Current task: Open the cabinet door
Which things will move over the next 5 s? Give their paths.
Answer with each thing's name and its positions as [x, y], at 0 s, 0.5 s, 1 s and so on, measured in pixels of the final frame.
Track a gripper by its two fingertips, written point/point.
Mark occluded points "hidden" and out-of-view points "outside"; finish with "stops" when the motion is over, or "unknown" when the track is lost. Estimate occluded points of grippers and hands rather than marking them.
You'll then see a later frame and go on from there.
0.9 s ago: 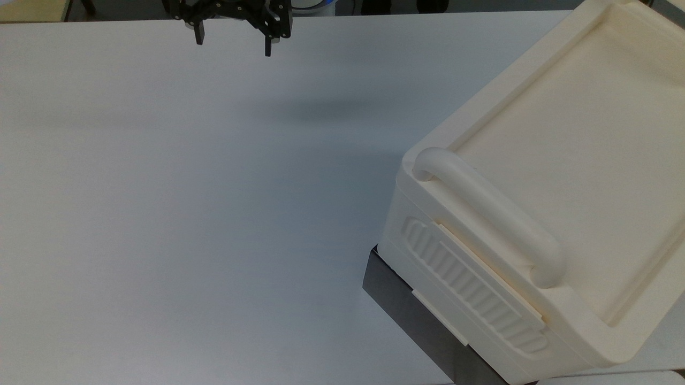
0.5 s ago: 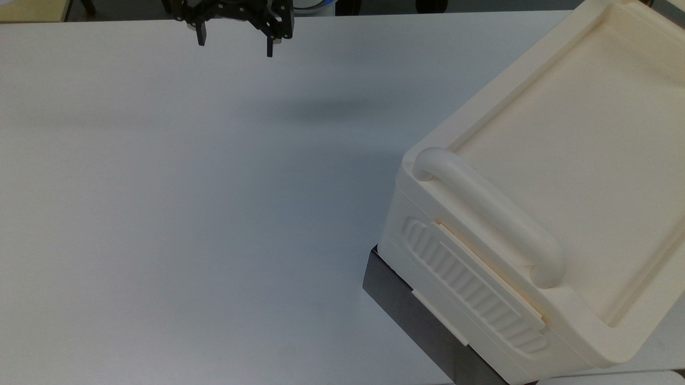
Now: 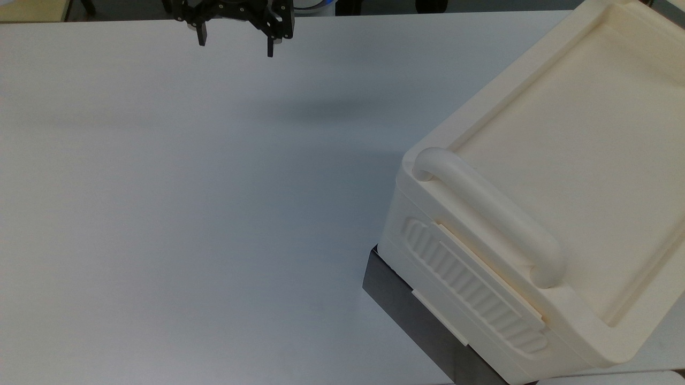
white cabinet door with copper handle: hidden hidden hidden hidden hidden hidden hidden hidden [468, 114] [460, 111] [450, 108]
gripper: [207, 42]/[269, 52] [246, 58]/[307, 53] [344, 63]/[406, 47] [445, 46]/[500, 21] [495, 71]/[541, 41] [515, 79]/[538, 55] [524, 74]/[544, 56] [527, 79]/[541, 66] [525, 74]/[532, 68] [428, 35]/[447, 21] outside

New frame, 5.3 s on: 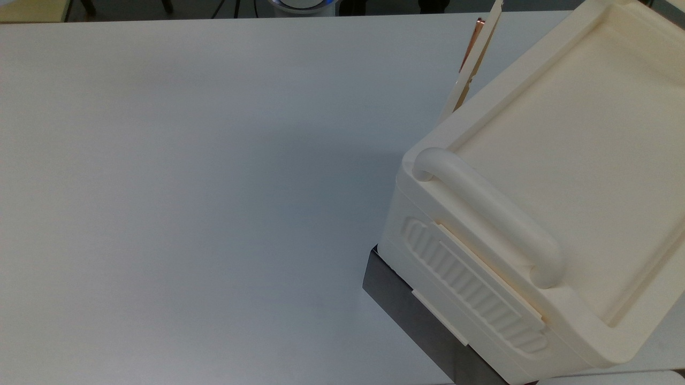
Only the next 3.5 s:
white cabinet door with copper handle: [448, 107] [447, 107] [435, 107] [378, 115] [325, 133] [323, 135] [330, 128] [329, 129]
gripper: outside [523, 3]/outside [508, 35]/outside [415, 55]/[470, 25] [328, 59]/[390, 43] [287, 56]/[349, 49] [265, 63]/[326, 56] [217, 56]/[279, 58]

